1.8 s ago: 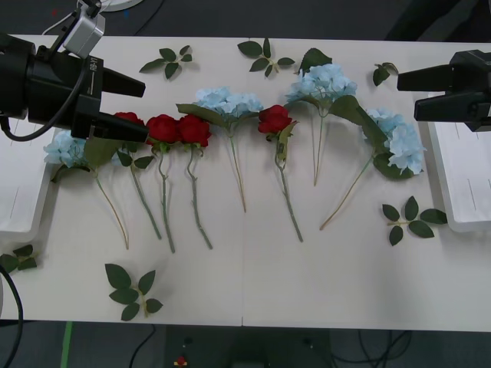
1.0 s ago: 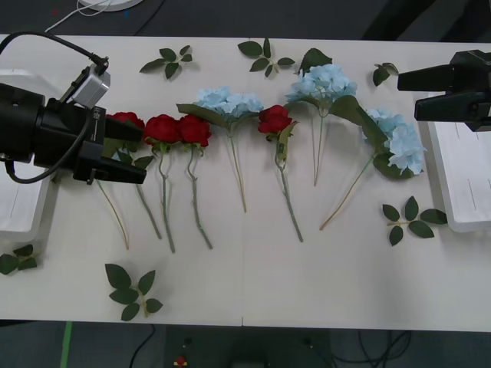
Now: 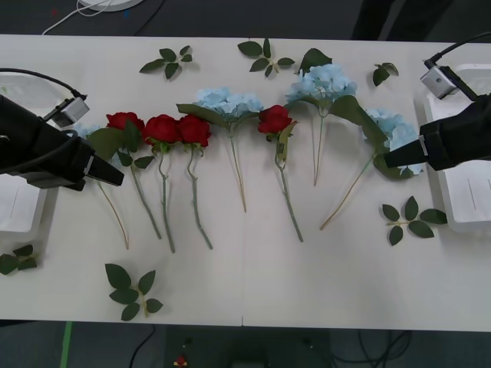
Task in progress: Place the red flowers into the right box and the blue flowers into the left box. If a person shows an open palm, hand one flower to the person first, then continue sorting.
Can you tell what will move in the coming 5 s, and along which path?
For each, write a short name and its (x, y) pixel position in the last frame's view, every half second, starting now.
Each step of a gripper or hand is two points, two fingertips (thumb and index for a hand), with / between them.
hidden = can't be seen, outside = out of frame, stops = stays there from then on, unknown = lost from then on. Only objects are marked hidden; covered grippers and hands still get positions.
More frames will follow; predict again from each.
blue hydrangea: (92, 167) (92, 167) (92, 167) (93, 166) (95, 164) (97, 161) (79, 132) (31, 64) (0, 77) (0, 103) (0, 136)
blue hydrangea: (378, 152) (378, 152) (378, 152) (378, 152) (377, 152) (376, 152) (376, 152) (376, 149) (376, 134) (370, 94) (328, 94)
robot's left gripper: (119, 181)/(85, 186) (102, 182)/(65, 185) (107, 184)/(70, 199) (127, 187)/(92, 202) (122, 197)/(94, 209) (105, 199)/(105, 199) (103, 182)/(103, 182) (30, 99)/(30, 99) outside outside outside
robot's right gripper: (387, 159)/(414, 150) (376, 176)/(418, 176) (369, 166)/(410, 180) (351, 158)/(388, 174) (353, 157)/(386, 171) (369, 164)/(371, 164) (369, 164)/(369, 165) (365, 162)/(365, 162) (369, 145)/(370, 145) (362, 120)/(362, 119) (317, 134)/(317, 134)

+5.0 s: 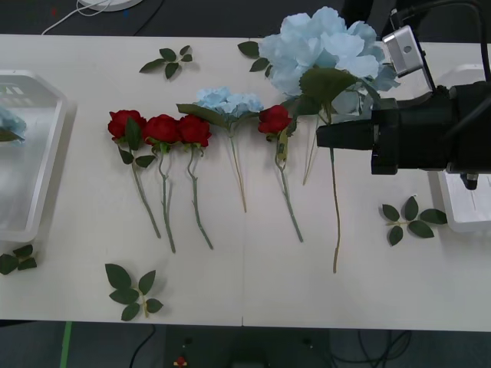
blue hydrangea: (328, 94) (316, 61) (277, 60) (241, 59) (233, 58) (233, 57) (234, 61) (235, 66) (235, 64) (235, 55) (217, 45)
robot's left gripper: outside outside (3, 161)/outside (72, 112)/(70, 78) (190, 136)/(193, 100) (219, 162)/(227, 128) (259, 172)/(262, 140) (261, 160)/(262, 145) (262, 152)/(262, 151) (263, 148)/(263, 148) (258, 136)/(258, 136)
robot's right gripper: (317, 134)/(317, 134) (305, 102)/(305, 102) (260, 101)/(260, 101) (234, 99)/(234, 99) (227, 100)/(227, 100) (228, 99)/(228, 99) (228, 99)/(228, 99) (228, 99)/(228, 99) (228, 97)/(228, 97) (226, 102)/(230, 90) (223, 112)/(233, 83)

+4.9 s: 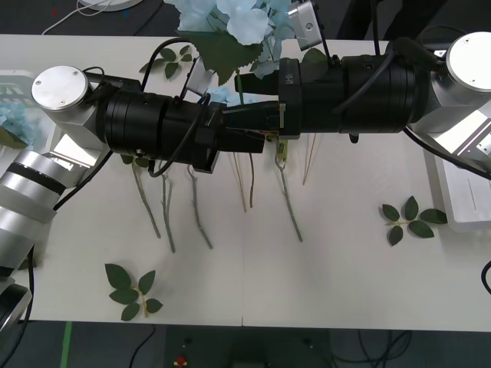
blue hydrangea: (235, 48) (144, 35) (54, 23) (0, 15) hidden hidden hidden hidden hidden hidden hidden
blue hydrangea: (318, 105) (318, 105) (318, 105) (318, 105) (318, 105) (318, 105) (319, 105) (321, 106) (318, 96) (319, 66) (328, 36)
human hand: outside outside outside outside outside outside outside (268, 60)/(242, 110) (271, 60)/(243, 114) (276, 58)/(246, 112) (281, 57)/(249, 108)
robot's left gripper: (263, 142)/(263, 142) (178, 101)/(178, 101) (4, 74)/(4, 74) outside outside outside outside outside stops
robot's right gripper: (223, 112)/(233, 83) (227, 113)/(237, 84) (275, 114)/(296, 102) (302, 113)/(335, 116) (297, 116)/(332, 123) (303, 126)/(339, 129) (312, 129)/(330, 131) (321, 130)/(321, 130) (315, 124)/(315, 124) (322, 98)/(322, 98) (315, 58)/(315, 58)

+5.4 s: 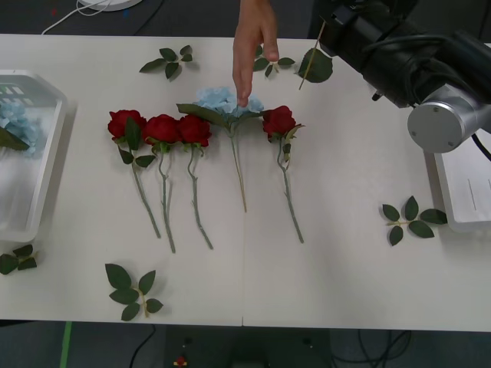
human hand: (272, 60)/(243, 104) (289, 50)/(271, 80) (305, 40)/(298, 57) (303, 37)/(296, 54) outside outside outside outside outside outside outside
robot's left gripper: outside outside outside outside outside outside (18, 156)/outside (38, 138)/(5, 141) (117, 163)/(84, 169) (164, 176)/(130, 185) (179, 164)/(146, 174)
robot's right gripper: outside outside outside outside outside outside (272, 78)/(310, 59) (287, 147)/(330, 144) (277, 163)/(316, 169) (264, 153)/(301, 157) (266, 154)/(293, 156)

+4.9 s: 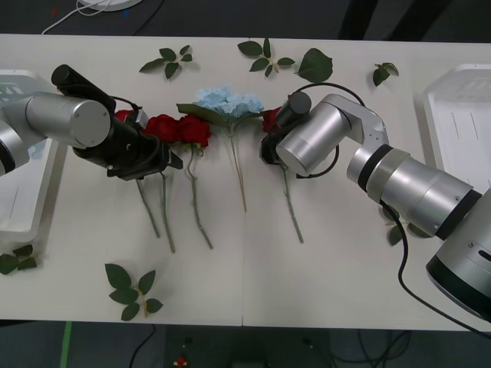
red rose: (284, 154) (283, 154) (280, 154) (290, 131) (367, 107) (381, 72) (375, 34) (359, 4) (351, 0) (346, 0) hidden
human hand: outside outside outside outside (314, 84)/(293, 120) (323, 81)/(309, 111) (334, 77)/(328, 100) (360, 51)/(354, 74) (354, 38)/(351, 59) (351, 35)/(348, 54) outside
robot's left gripper: (180, 165)/(146, 175) (176, 161)/(142, 172) (154, 151)/(118, 161) (130, 157)/(94, 165) (150, 172)/(115, 176) (159, 174)/(124, 178) stops
robot's right gripper: (263, 154)/(296, 157) (277, 154)/(279, 154) (274, 155)/(274, 155) (279, 134)/(280, 134) (357, 110)/(357, 110) (433, 96)/(434, 96) (385, 31)/(385, 31) outside outside outside outside

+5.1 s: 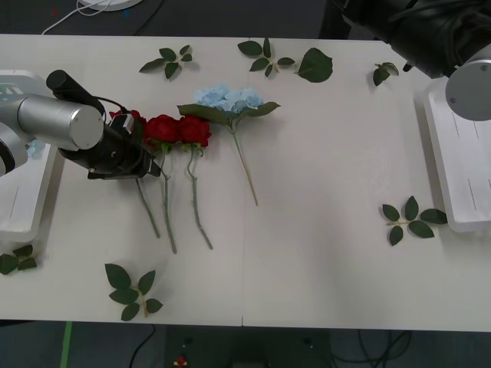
red rose: (134, 154) (134, 154) (134, 154) (138, 150) (145, 108) (158, 27) (255, 4) (272, 3) (290, 2) (296, 2) (296, 2)
robot's left gripper: (158, 172)/(123, 174) (158, 172)/(123, 174) (144, 173)/(137, 174) (140, 172)/(140, 172) (135, 107)/(135, 107) (158, 38)/(158, 39) outside outside outside outside outside
robot's right gripper: outside (301, 85)/(333, 72) (284, 141)/(316, 131) (242, 140)/(279, 137) (234, 137)/(271, 131) (234, 132)/(272, 128) (231, 108)/(268, 107) (278, 80)/(314, 68) (330, 78)/(360, 68) (355, 77)/(373, 36) (322, 85)/(336, 50)

